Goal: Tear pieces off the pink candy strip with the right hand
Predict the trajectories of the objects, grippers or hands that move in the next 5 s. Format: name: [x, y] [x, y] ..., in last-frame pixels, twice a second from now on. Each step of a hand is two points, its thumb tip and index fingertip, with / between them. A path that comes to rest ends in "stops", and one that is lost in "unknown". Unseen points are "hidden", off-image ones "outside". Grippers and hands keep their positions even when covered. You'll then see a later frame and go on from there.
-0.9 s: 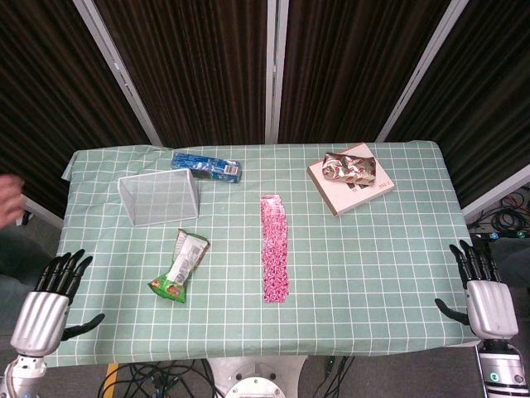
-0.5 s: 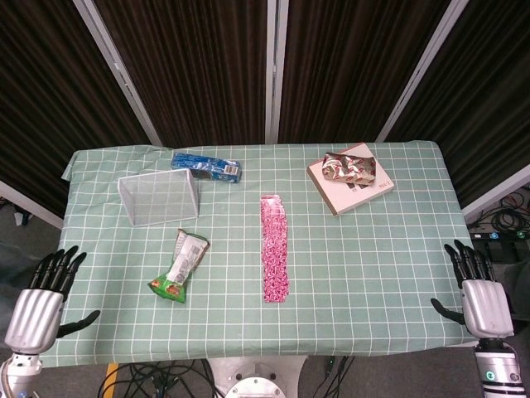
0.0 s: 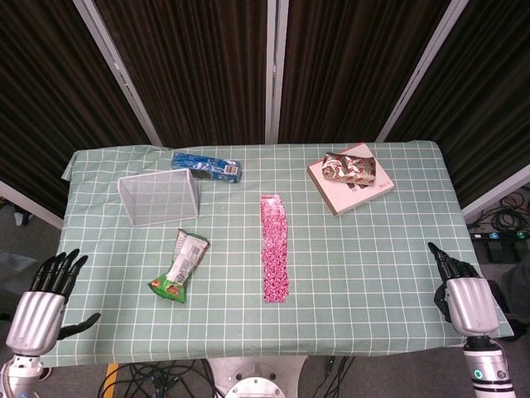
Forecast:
pink patterned piece: [275, 287] [275, 287] [275, 287] [275, 287] [278, 284] [290, 282] [305, 277] [323, 271] [343, 266] [351, 264] [351, 264]
pink patterned piece: [276, 283] [276, 283] [276, 283] [276, 283] [279, 281] [287, 278] stops
left robot hand: [99, 315]/[87, 256] [100, 314]/[88, 256] [84, 315]/[67, 256] [83, 317]/[68, 258] [84, 318]/[70, 259] [87, 317]/[74, 259] stops
right robot hand: [436, 299]/[429, 243] [385, 310]/[365, 264] [317, 315]/[297, 281] [294, 315]/[277, 287] [295, 314]/[279, 286] [308, 313]/[291, 283] [321, 309]/[306, 279] [338, 304]/[324, 272] [356, 298]/[342, 266] [338, 299]/[322, 265] [320, 304]/[304, 272]

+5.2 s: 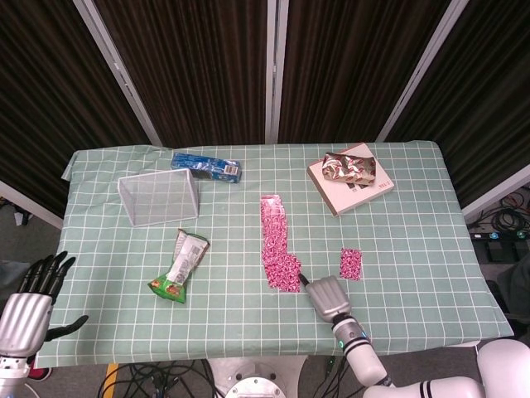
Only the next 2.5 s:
pink patterned piece: [290, 276] [293, 276] [305, 273] [323, 269] stops
right robot hand: [316, 306]/[299, 275] [311, 303]/[296, 274] [322, 301]/[308, 271] [339, 298]/[326, 267] [340, 293]/[327, 260] [383, 279]/[367, 231]

